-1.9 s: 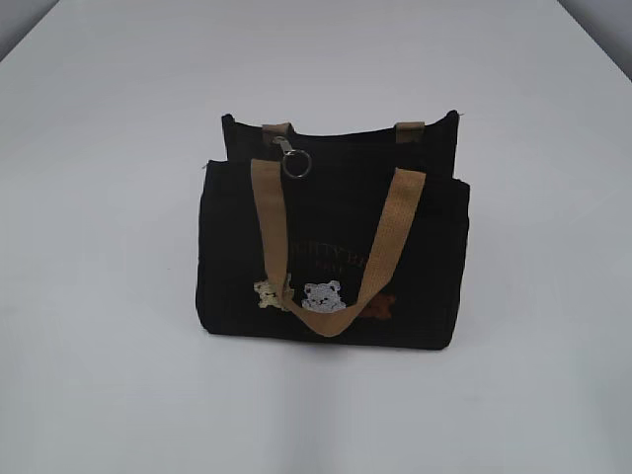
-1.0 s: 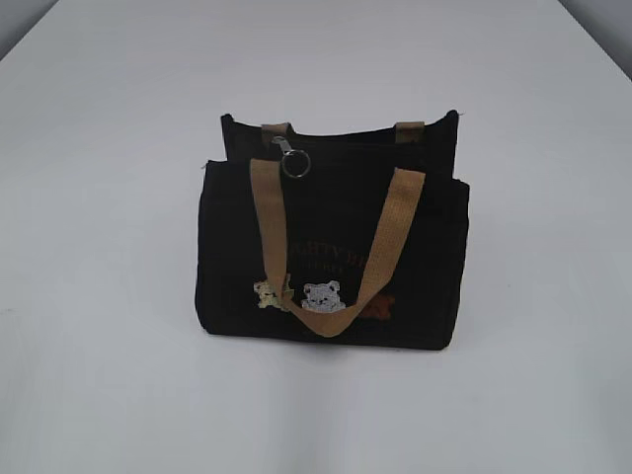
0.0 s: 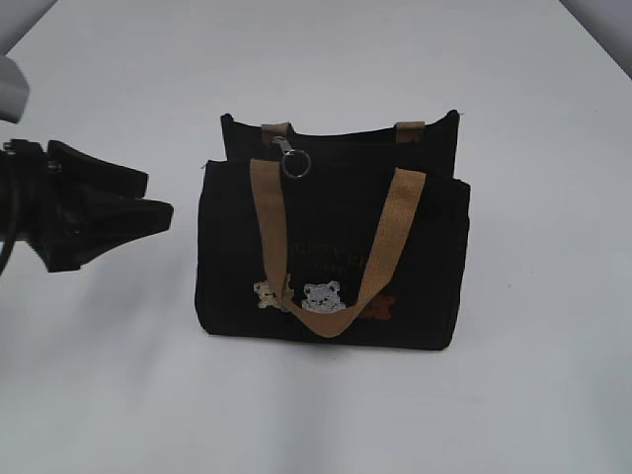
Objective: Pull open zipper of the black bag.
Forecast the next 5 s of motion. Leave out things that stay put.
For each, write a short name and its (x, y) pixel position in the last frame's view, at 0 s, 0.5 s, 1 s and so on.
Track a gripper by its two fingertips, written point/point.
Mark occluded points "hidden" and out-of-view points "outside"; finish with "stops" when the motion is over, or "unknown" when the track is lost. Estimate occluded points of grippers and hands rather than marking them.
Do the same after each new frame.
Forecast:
black tote bag: (333, 235) (333, 235) (325, 234) (317, 233) (315, 233) (316, 235) (312, 235) (310, 237) (309, 240) (308, 237) (306, 234)
metal zipper pull with ring: (293, 158) (293, 158) (284, 156) (275, 154) (274, 153) (276, 150) (275, 155) (274, 159) stops
robot's left gripper: (144, 182)/(164, 214) (224, 188)/(243, 218) (245, 212)/(248, 215) (233, 210)/(236, 213) (231, 209)/(234, 212) stops
robot's right gripper: outside outside outside (372, 137)/(393, 102) (265, 175)/(281, 139) (267, 146)/(281, 128) (431, 164)/(431, 164) (330, 176)/(330, 176) (295, 178)/(323, 158) (260, 150)/(294, 143) (268, 153)/(303, 162)

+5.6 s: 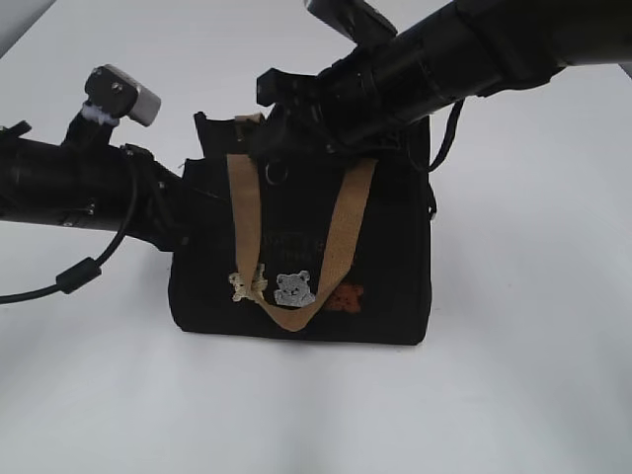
robot's right gripper: (251, 151)/(279, 160) (272, 165)/(272, 165) (305, 155)/(305, 155) (327, 139)/(336, 141) (267, 164)/(298, 174) (252, 156)/(281, 172) (238, 165)/(262, 178) (266, 170)/(266, 170) (328, 121)/(328, 121) (314, 123)/(325, 131) (246, 162)/(279, 191)

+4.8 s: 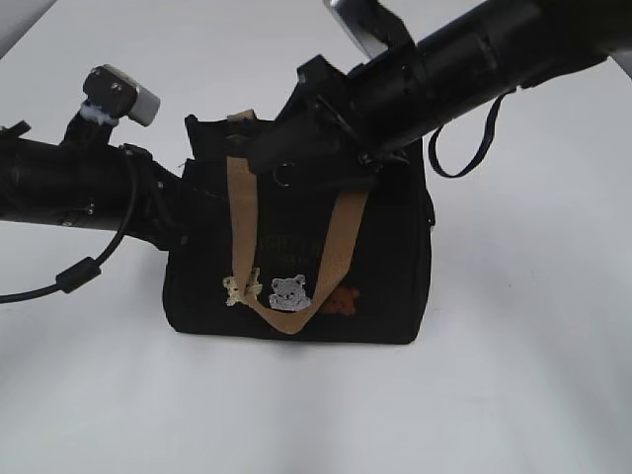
black tote bag: (299, 230) (299, 226) (298, 220) stops
metal zipper pull with ring: (283, 159) hidden (267, 135) (285, 119) (359, 109) (384, 127) (378, 135) stops
robot's left gripper: (223, 208)/(226, 212) (223, 208)/(226, 212) (223, 206)/(226, 209) (223, 206)/(227, 209) (225, 205)/(228, 208) (219, 205)/(228, 215) (129, 239)/(155, 248) outside outside stops
robot's right gripper: (253, 156)/(287, 177) (250, 152)/(281, 184) (258, 123)/(287, 150) (279, 121)/(282, 124) (377, 99)/(377, 99) (389, 126)/(409, 138) (513, 165)/(556, 165) outside outside stops

